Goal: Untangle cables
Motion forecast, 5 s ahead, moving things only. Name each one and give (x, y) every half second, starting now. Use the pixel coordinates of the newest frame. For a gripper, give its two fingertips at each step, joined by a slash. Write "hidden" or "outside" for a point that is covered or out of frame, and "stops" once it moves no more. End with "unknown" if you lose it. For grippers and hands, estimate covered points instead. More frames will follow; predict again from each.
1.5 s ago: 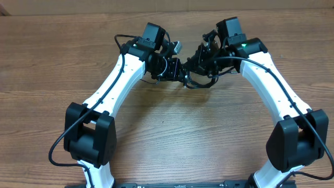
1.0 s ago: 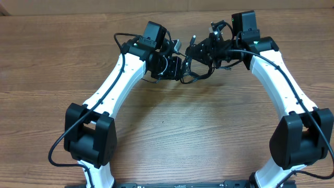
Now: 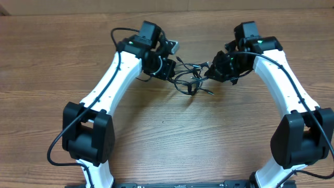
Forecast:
black cable bundle: (190, 79) (183, 80) (176, 82) (169, 84) (169, 86) (168, 88) (167, 89) stops
robot's left gripper: (172, 74)/(172, 74) (165, 69)/(165, 69) (163, 70)/(163, 70) (165, 73)/(166, 73) (165, 76)/(165, 76) (160, 76)/(160, 76) (158, 76)/(158, 76) (152, 79)/(166, 76) (158, 82)/(172, 80) (159, 83)/(173, 80) (154, 86)/(170, 81)
robot's right gripper: (208, 76)/(208, 76) (199, 73)/(209, 79) (188, 75)/(199, 80) (188, 75)/(198, 80) (189, 75)/(200, 80) (190, 76)/(201, 81) (190, 76)/(201, 81) (193, 73)/(204, 78) (203, 65)/(214, 73) (209, 69)/(221, 77) (208, 71)/(221, 79)

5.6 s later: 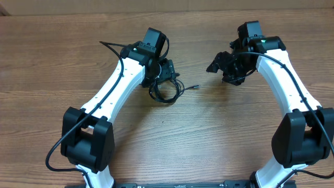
black cable bundle: (166, 89) (169, 90) (173, 91) (179, 93) (179, 92) (177, 81) (164, 58) (166, 61) (167, 62) (163, 62) (163, 66)
robot's left gripper: (154, 81)/(172, 76) (155, 81)/(172, 74) (162, 87)/(177, 82) (167, 97)/(178, 90) (165, 95)/(168, 92) (168, 78)/(169, 78) (151, 51)/(151, 51) (158, 56)/(158, 56) (163, 57)/(163, 57) (166, 52)/(166, 52) (155, 59)/(155, 59)
robot's right gripper: (208, 71)/(222, 79) (208, 74)/(222, 81) (208, 72)/(222, 80) (208, 72)/(222, 80) (208, 73)/(222, 81) (198, 69)/(209, 75) (185, 59)/(194, 65) (169, 54)/(176, 59) (165, 48)/(171, 54) (164, 62)/(169, 67) (193, 61)/(194, 63)

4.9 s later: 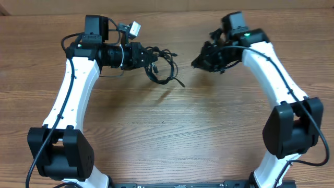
black cable bundle: (162, 65) (166, 70) (162, 73) (162, 74) (166, 73) (171, 72) (181, 72) (178, 80) (165, 88) (167, 78) (163, 68)
robot's left gripper: (156, 58)/(156, 58) (163, 65)/(163, 65) (160, 70)/(160, 70) (162, 70)/(162, 70) (168, 66)/(168, 66) (175, 62)/(175, 62) (170, 63)/(171, 63) (160, 77)/(160, 77) (148, 85)/(148, 85) (156, 71)/(157, 71) (152, 62)/(152, 62)
robot's right gripper: (193, 65)/(193, 65) (175, 60)/(182, 65) (175, 62)/(180, 67) (165, 64)/(170, 69) (164, 62)/(169, 66) (171, 75)/(171, 75) (194, 81)/(194, 81) (198, 81)/(198, 81) (196, 79)/(197, 79) (186, 71)/(198, 76) (183, 73)/(194, 77)

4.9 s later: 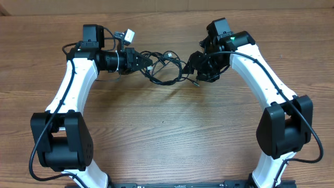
black cable bundle: (163, 68) (163, 68) (161, 67) (161, 65) (164, 71) (168, 78) (169, 81) (172, 82) (174, 83) stops
robot's left gripper: (152, 62)/(152, 62) (153, 62)/(153, 62) (154, 60)/(154, 60) (140, 53)/(140, 53) (131, 56)/(131, 55) (154, 63)/(154, 63) (158, 67)/(158, 67) (164, 70)/(164, 70) (164, 68)/(164, 68) (157, 75)/(157, 75) (164, 71)/(164, 71)
robot's right gripper: (184, 73)/(196, 78) (179, 73)/(189, 76) (177, 78)/(183, 79) (196, 85)/(197, 85) (233, 88)/(233, 88) (193, 69)/(205, 76) (170, 74)/(182, 79) (169, 72)/(176, 76) (171, 80)/(171, 80) (179, 70)/(179, 70) (184, 64)/(190, 66)

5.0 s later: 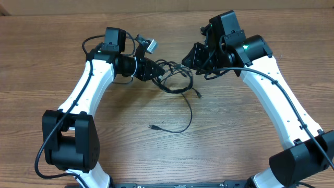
black cable bundle: (174, 81) (173, 78) (171, 79) (169, 79) (166, 80) (165, 73) (165, 71) (168, 68) (172, 76) (176, 85) (177, 89)
robot's left gripper: (164, 71)/(164, 71) (163, 68)/(163, 68) (162, 70)/(163, 70) (162, 70)/(162, 70) (162, 70)/(162, 70) (163, 64)/(164, 64) (163, 63)/(164, 63) (161, 42)/(161, 42) (147, 54)/(147, 54) (150, 79)/(163, 79) (155, 64)/(167, 68)
robot's right gripper: (184, 64)/(190, 66) (182, 69)/(189, 72) (182, 64)/(189, 68) (176, 69)/(183, 73) (177, 72)/(183, 77) (175, 78)/(182, 81) (171, 71)/(179, 77) (173, 75)/(182, 81) (185, 80)/(195, 85) (195, 85)/(206, 88) (194, 85)/(206, 88)

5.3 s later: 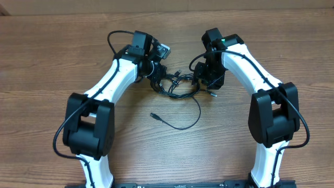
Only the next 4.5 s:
black cable bundle: (177, 89) (177, 89) (178, 88) (180, 84) (177, 78) (174, 72) (175, 77) (178, 87) (182, 88) (185, 87)
robot's left gripper: (156, 70)/(165, 75) (160, 72)/(167, 79) (166, 76)/(166, 77) (170, 66)/(170, 66) (166, 60)/(166, 60) (172, 57)/(172, 57) (164, 46)/(164, 46) (158, 46)/(158, 46) (153, 71)/(160, 70) (156, 88)/(162, 85)
robot's right gripper: (193, 85)/(206, 88) (194, 85)/(207, 89) (194, 85)/(207, 89) (181, 67)/(192, 71) (179, 65)/(189, 70) (177, 64)/(186, 69) (181, 72)/(188, 76) (188, 80)/(197, 83) (188, 71)/(204, 77) (189, 71)/(205, 77)

